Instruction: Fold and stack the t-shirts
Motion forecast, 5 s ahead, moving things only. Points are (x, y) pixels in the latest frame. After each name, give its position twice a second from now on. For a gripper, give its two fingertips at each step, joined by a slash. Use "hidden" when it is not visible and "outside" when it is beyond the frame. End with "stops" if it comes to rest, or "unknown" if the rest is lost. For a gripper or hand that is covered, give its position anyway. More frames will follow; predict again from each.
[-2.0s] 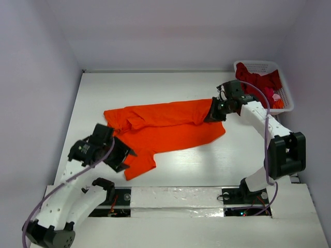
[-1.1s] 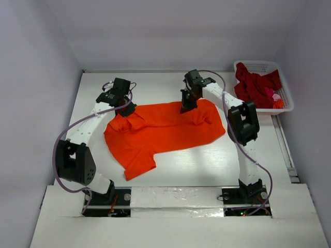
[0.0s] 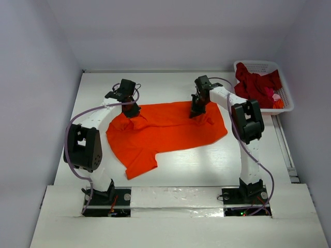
orange t-shirt: (160, 131) (169, 129) (174, 127) (176, 127) (177, 127) (177, 127) (177, 127) (177, 127) (177, 127) (178, 126) (180, 123)
robot's left gripper: (137, 115)/(137, 115) (137, 115)/(138, 114) (135, 124)/(136, 123) (128, 138)/(133, 135) (140, 164)/(148, 160) (140, 169)/(148, 165) (140, 170)/(147, 167) (141, 169)/(146, 167) (143, 169)/(146, 168) (146, 161)/(147, 160) (129, 136)/(130, 135)
robot's right gripper: (192, 117)/(192, 117) (200, 115)/(200, 115) (207, 114)/(207, 114) (205, 113)/(209, 114) (205, 97)/(211, 100) (204, 99)/(211, 102) (204, 98)/(210, 101) (203, 98)/(209, 101) (203, 97)/(209, 100) (204, 97)/(210, 101) (207, 109)/(215, 112)

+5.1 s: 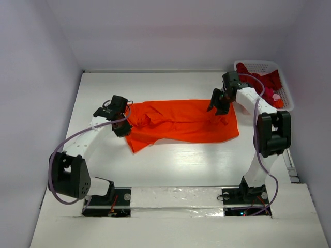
orange t-shirt: (180, 122) (179, 122) (178, 122) (178, 122) (177, 121) (177, 121) (177, 121) (177, 121) (177, 120) (176, 119) (174, 117)
robot's left gripper: (128, 134)/(129, 134) (124, 131)/(125, 130) (125, 130)/(126, 129) (125, 128)/(126, 128) (124, 127)/(125, 126) (125, 124)/(126, 124) (124, 125)/(125, 124) (125, 125)/(126, 124) (125, 125)/(126, 124) (125, 119)/(126, 118) (125, 115)/(126, 115)
robot's right gripper: (207, 111)/(215, 114) (208, 126)/(215, 129) (216, 126)/(223, 130) (227, 131)/(232, 136) (225, 134)/(229, 140) (227, 137)/(231, 142) (227, 137)/(230, 142) (227, 135)/(230, 139) (228, 136)/(228, 136) (229, 122)/(229, 122) (228, 118)/(228, 118)

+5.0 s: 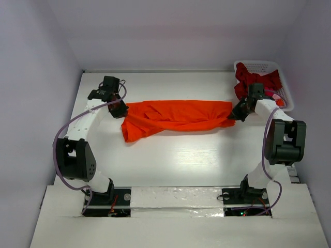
robot's left gripper: (125, 115)/(126, 115) (125, 116)/(126, 115) (123, 112)/(124, 112) (125, 113)/(125, 112) (124, 106)/(125, 106) (118, 104)/(121, 101) (124, 116)/(130, 111) (137, 116)/(142, 112) (137, 112)/(143, 107) (142, 110)/(148, 106) (142, 120)/(148, 116)
robot's right gripper: (228, 118)/(228, 118) (228, 109)/(228, 109) (226, 108)/(226, 108) (223, 106)/(223, 106) (221, 100)/(223, 101) (220, 99)/(224, 101) (207, 105)/(212, 107) (205, 105)/(210, 107) stops

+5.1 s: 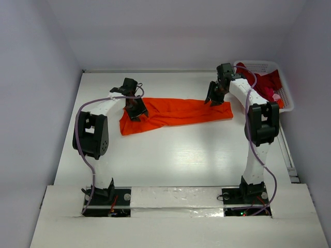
robot's left gripper: (141, 120)/(148, 117) (143, 118)/(147, 116) (145, 117)/(146, 117) (140, 109)/(140, 108) (138, 107)/(139, 106) stops
robot's right gripper: (205, 104)/(210, 106) (205, 104)/(210, 106) (205, 104)/(210, 106) (205, 104)/(210, 106) (205, 108)/(210, 110) (212, 105)/(219, 107) (215, 107)/(221, 109) (219, 108)/(224, 109) (218, 108)/(222, 109) (219, 108)/(219, 108) (221, 103)/(221, 103)

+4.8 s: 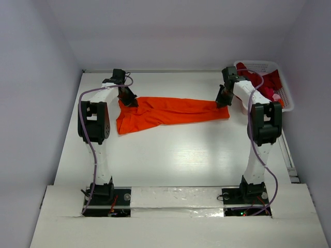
robot's right gripper: (219, 107)/(219, 107) (222, 108)/(222, 108) (223, 119)/(223, 119) (224, 125)/(224, 125) (225, 139)/(225, 139) (222, 135)/(222, 135) (222, 129)/(222, 129) (226, 125)/(226, 125) (231, 125)/(231, 125) (231, 118)/(231, 118) (230, 114)/(231, 115)

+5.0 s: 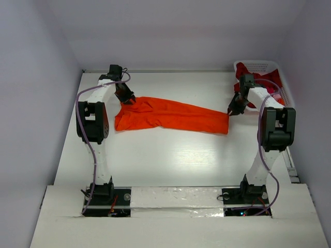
robot's left gripper: (132, 104)/(135, 102) (123, 99)/(124, 99) (136, 106)/(137, 106) (142, 111)/(143, 111) (143, 116)/(144, 115) (145, 109)/(146, 109) (148, 105)/(149, 105) (148, 105)/(149, 105) (148, 105)/(149, 105) (148, 105)/(149, 105) (152, 100)/(153, 100)
robot's right gripper: (230, 114)/(231, 115) (229, 108)/(234, 110) (211, 108)/(211, 108) (210, 111)/(210, 111) (208, 120)/(208, 120) (199, 136)/(199, 136) (188, 144)/(188, 144) (188, 139)/(188, 139) (197, 134)/(197, 134) (201, 141)/(201, 141) (197, 146)/(197, 146)

